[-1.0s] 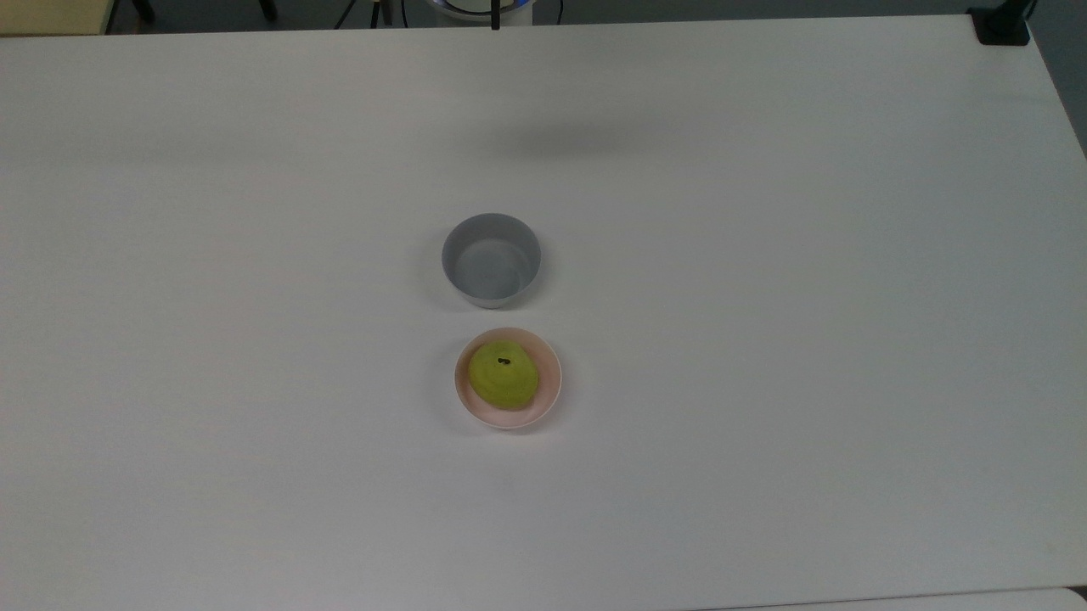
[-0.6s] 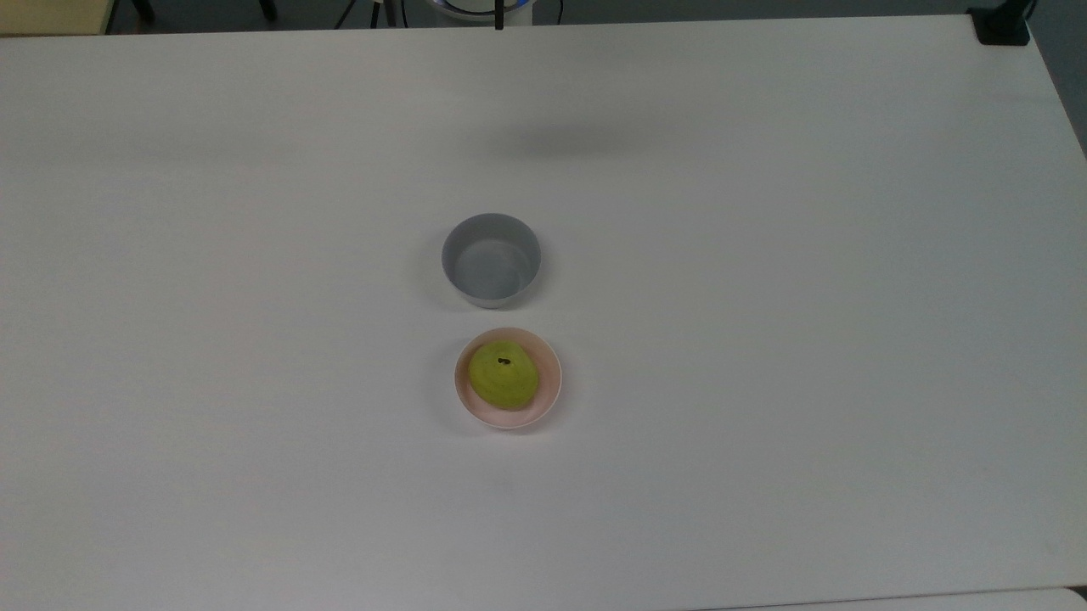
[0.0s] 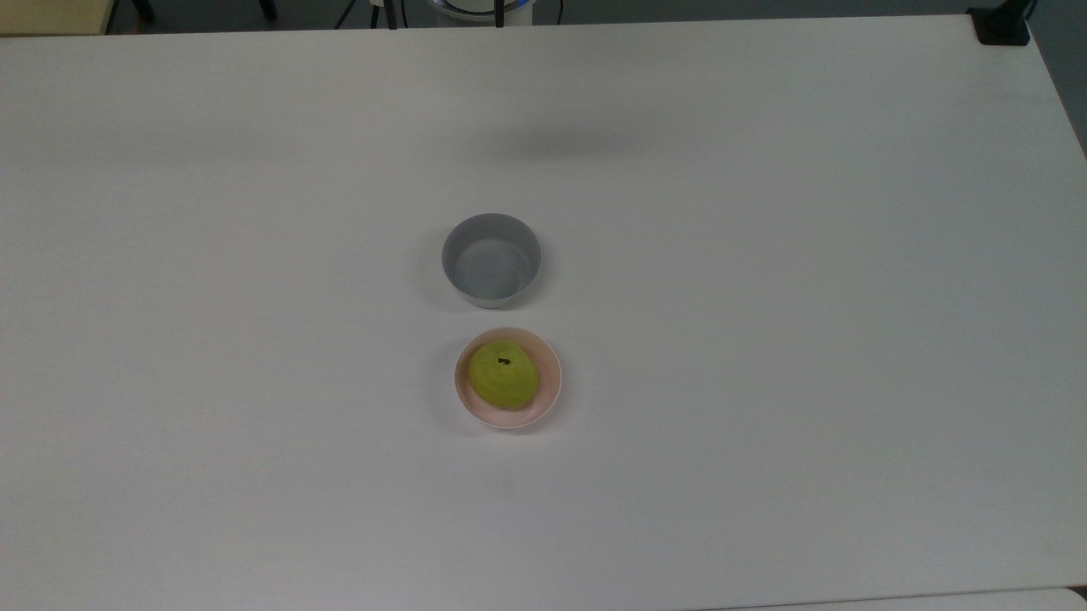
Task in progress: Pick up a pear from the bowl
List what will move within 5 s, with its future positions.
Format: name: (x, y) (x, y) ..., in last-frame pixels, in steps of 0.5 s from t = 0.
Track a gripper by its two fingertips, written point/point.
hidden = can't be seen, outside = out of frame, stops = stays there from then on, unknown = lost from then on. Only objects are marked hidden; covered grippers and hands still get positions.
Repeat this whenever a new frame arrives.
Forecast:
green pear: (503, 375) (503, 375) (503, 375) (503, 375) (503, 375) (503, 375) (503, 375) (502, 376) (502, 373) (465, 357) (402, 359)
black robot gripper: (392, 29)/(499, 27) (395, 80)/(501, 72) (407, 195)/(507, 187) (425, 300)/(519, 294) (452, 350)/(538, 344) (465, 368)/(546, 363) (464, 375)/(541, 369) (466, 378)/(537, 372) (464, 375)/(537, 370) (424, 356)/(503, 356) (362, 356)/(441, 362)

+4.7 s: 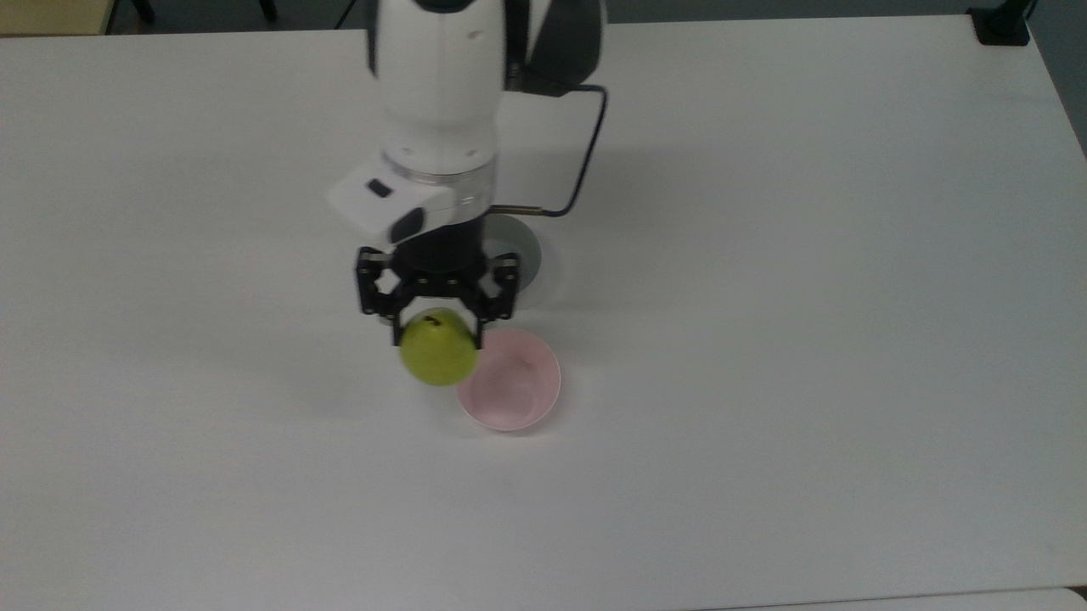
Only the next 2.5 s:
green pear: (438, 346) (369, 371) (322, 391) (326, 399) stops
black robot gripper: (397, 345)/(479, 348) (331, 366)/(407, 375) (283, 383)/(359, 395) (279, 385)/(365, 399) (276, 371)/(370, 385) (354, 252)/(456, 261)

